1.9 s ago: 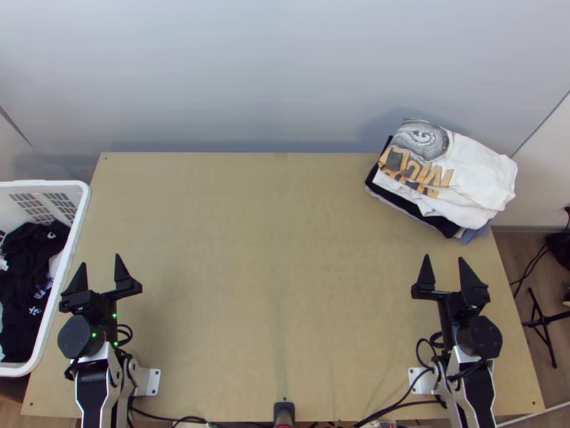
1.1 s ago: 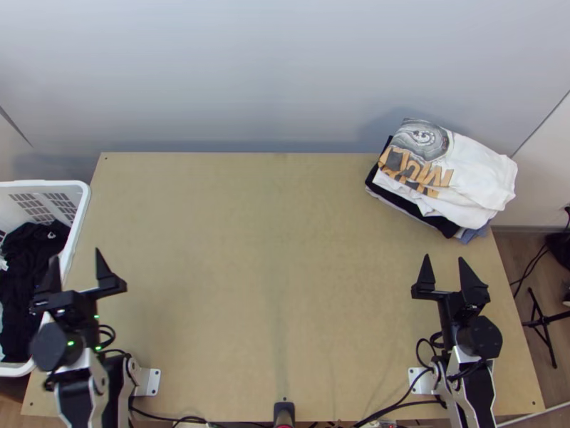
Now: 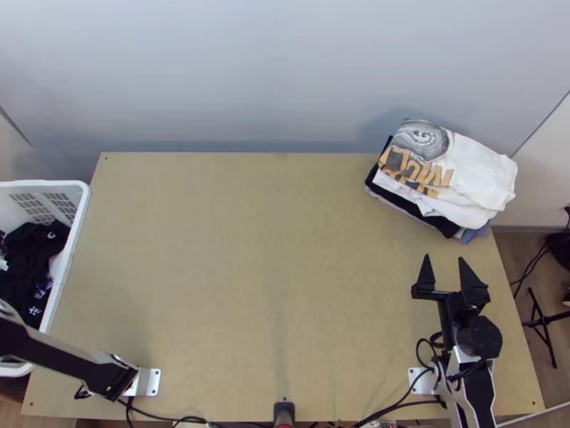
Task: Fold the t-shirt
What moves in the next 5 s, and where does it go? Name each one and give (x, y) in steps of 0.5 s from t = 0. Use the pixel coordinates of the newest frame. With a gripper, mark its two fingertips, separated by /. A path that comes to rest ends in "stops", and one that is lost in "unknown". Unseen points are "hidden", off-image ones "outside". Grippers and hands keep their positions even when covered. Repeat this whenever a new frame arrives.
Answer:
black t-shirt with chess print: (21, 305) (20, 305) (20, 305) (29, 270) (37, 235) (75, 223) (157, 246) (224, 266) (232, 282) (240, 299) (247, 312)
robot's left gripper: outside/(8, 247) (33, 290)/(49, 267) (69, 292)/(76, 279) (23, 247)/(23, 247) outside (98, 172)/(98, 172) (229, 254)/(229, 254) (272, 290)/(272, 290) (304, 332)/(304, 332) (306, 356)/(313, 377) (283, 247)/(304, 268)

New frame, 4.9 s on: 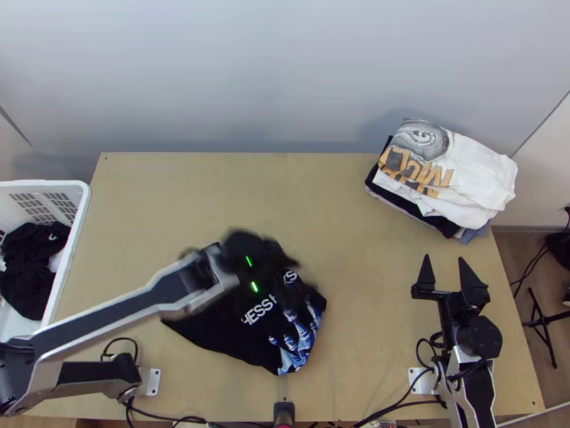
black t-shirt with chess print: (247, 312) (247, 312) (247, 312) (245, 304) (243, 287) (244, 284) (246, 284) (250, 285) (255, 287) stops
robot's left gripper: (300, 266)/(320, 291) (209, 252)/(229, 268) (204, 284)/(217, 295) (231, 259)/(231, 259) (245, 196)/(245, 196) (243, 160)/(243, 160) (281, 251)/(281, 251) (317, 280)/(317, 280) (354, 261)/(354, 261) (322, 219)/(348, 231) (224, 164)/(252, 168)

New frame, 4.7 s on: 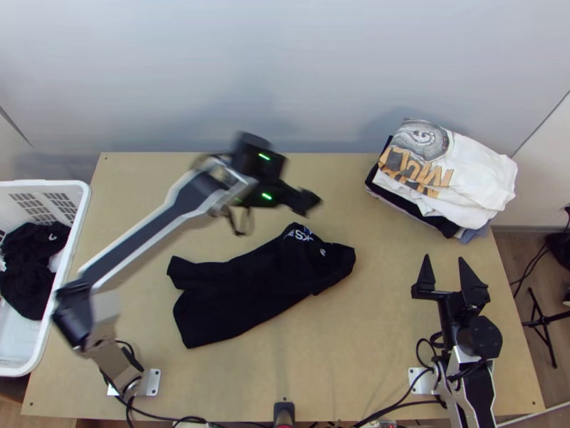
robot's left gripper: (293, 192)/(320, 201) (177, 162)/(206, 163) (109, 202)/(141, 195) (100, 221)/(131, 211) (99, 215)/(131, 206) (100, 209)/(132, 201) (103, 210)/(135, 203) (105, 212)/(136, 204) (106, 212)/(137, 204) (108, 212)/(139, 204) (112, 210)/(143, 202)
robot's right gripper: (423, 255)/(459, 257) (423, 255)/(459, 257) (423, 255)/(459, 257) (407, 259)/(442, 256) (374, 263)/(408, 240) (331, 325)/(350, 293) (321, 342)/(330, 306) (314, 315)/(324, 288) (311, 289)/(320, 274) (313, 292)/(328, 266) (322, 307)/(330, 293)

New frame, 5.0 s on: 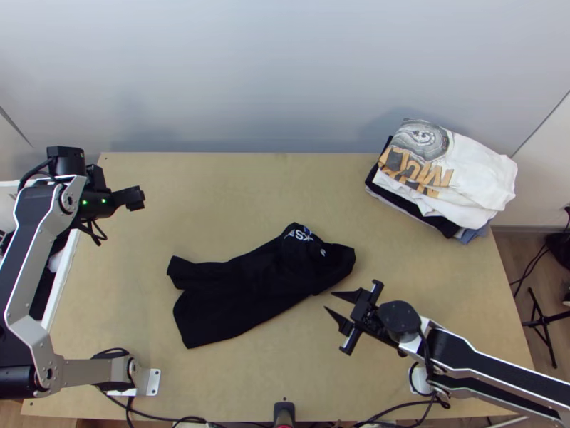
black t-shirt with chess print: (255, 285) (255, 285) (255, 285) (255, 285) (258, 282) (265, 276) (272, 273) stops
robot's left gripper: (112, 210)/(143, 202) (111, 210)/(142, 202) (110, 214)/(141, 206) (111, 215)/(142, 207) (118, 241)/(149, 239) (167, 282)/(192, 290) (169, 314)/(195, 316) (179, 318)/(204, 315) (186, 312)/(206, 309) (189, 316)/(202, 314) (198, 307)/(198, 306)
robot's right gripper: (322, 307)/(330, 293) (310, 309)/(320, 288) (304, 291)/(316, 272) (307, 278)/(309, 275) (322, 254)/(322, 253) (358, 210)/(359, 209) (367, 205)/(368, 205) stops

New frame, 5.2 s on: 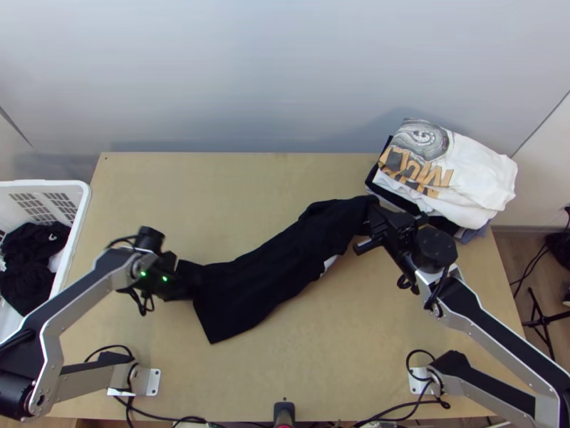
black t-shirt with chess print: (273, 268) (267, 232) (278, 187) (288, 141) (298, 96) (305, 150) (312, 203) (306, 182) (297, 142) (286, 141) (273, 200)
robot's left gripper: (195, 298)/(195, 298) (143, 224)/(143, 224) (78, 164)/(78, 164) (43, 107)/(43, 107) outside outside (81, 141)/(81, 141) (121, 186)/(121, 186) (65, 112)/(65, 112) (31, 63)/(31, 63) (66, 123)/(66, 123)
robot's right gripper: (365, 201)/(366, 201) (379, 188)/(381, 188) (385, 165)/(387, 165) (402, 94)/(404, 94) (534, 24)/(536, 24) outside (463, 108)/(465, 108) (387, 178)/(389, 179) (423, 92)/(425, 92) (503, 17)/(505, 17) (434, 160)/(435, 161)

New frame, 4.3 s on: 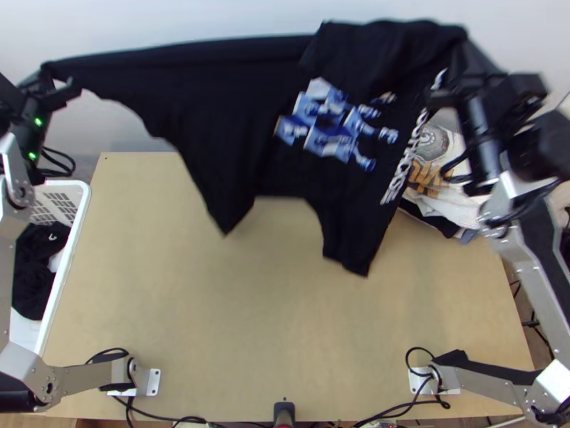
black t-shirt with chess print: (291, 118) (278, 177) (265, 235) (276, 188) (307, 160) (306, 236) (298, 307) (293, 304) (282, 279) (270, 254) (265, 244)
robot's left gripper: (34, 70)/(34, 70) (44, 92)/(44, 92) (104, 171)/(104, 171) (103, 164)/(103, 164) outside outside (105, 257)/(105, 257) (148, 235)/(148, 235) (147, 191)/(147, 191) (138, 172)/(138, 172) (115, 162)/(140, 151)
robot's right gripper: (474, 26)/(476, 26) (481, 89)/(482, 89) (395, 234)/(396, 234) (404, 202)/(405, 202) outside outside (456, 222)/(457, 223) (393, 207)/(394, 207) (367, 162)/(368, 162) (345, 137)/(347, 138) (347, 125)/(367, 131)

